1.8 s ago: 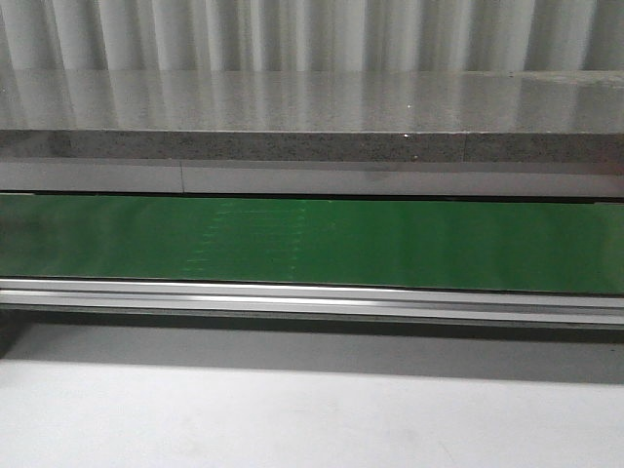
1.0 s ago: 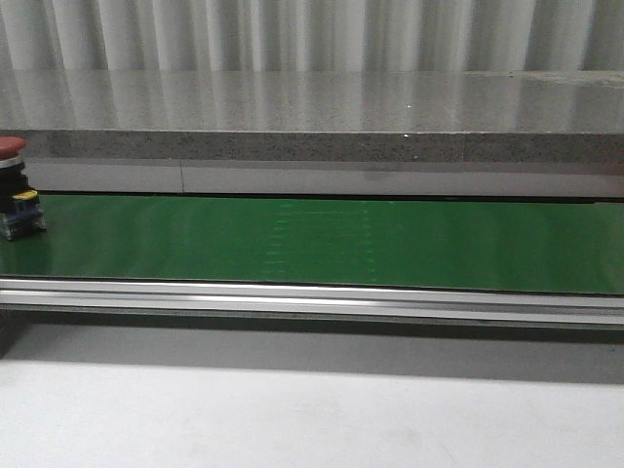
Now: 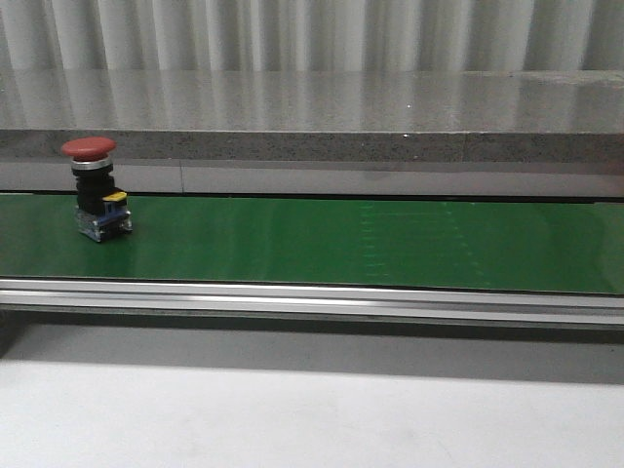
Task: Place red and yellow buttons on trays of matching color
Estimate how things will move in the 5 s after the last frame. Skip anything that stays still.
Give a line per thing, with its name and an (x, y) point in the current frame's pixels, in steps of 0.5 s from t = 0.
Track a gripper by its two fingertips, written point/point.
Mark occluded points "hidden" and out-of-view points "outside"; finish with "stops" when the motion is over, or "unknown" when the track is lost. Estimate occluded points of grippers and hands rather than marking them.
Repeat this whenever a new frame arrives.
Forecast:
red mushroom push button: (97, 190) (138, 190) (185, 191) (230, 192) (275, 193) (321, 194) (369, 195) (418, 196) (468, 196) (513, 196) (534, 190)
yellow mushroom push button: hidden hidden hidden hidden hidden (0, 193) (26, 193) (70, 194) (116, 194) (160, 195) (204, 196)
robot's right gripper: outside outside outside outside outside outside outside outside (607, 64)/outside (511, 156)/(570, 156) (515, 149)/(547, 148)

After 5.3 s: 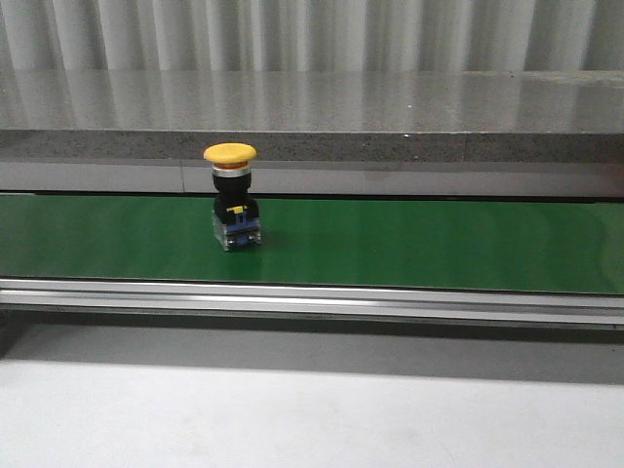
yellow mushroom push button: (233, 197) (284, 198) (330, 199) (378, 199) (426, 200) (475, 201) (526, 202) (578, 202) (622, 200) hidden hidden
robot's right gripper: outside outside outside outside outside outside outside (613, 128)/outside (596, 174)/outside outside outside

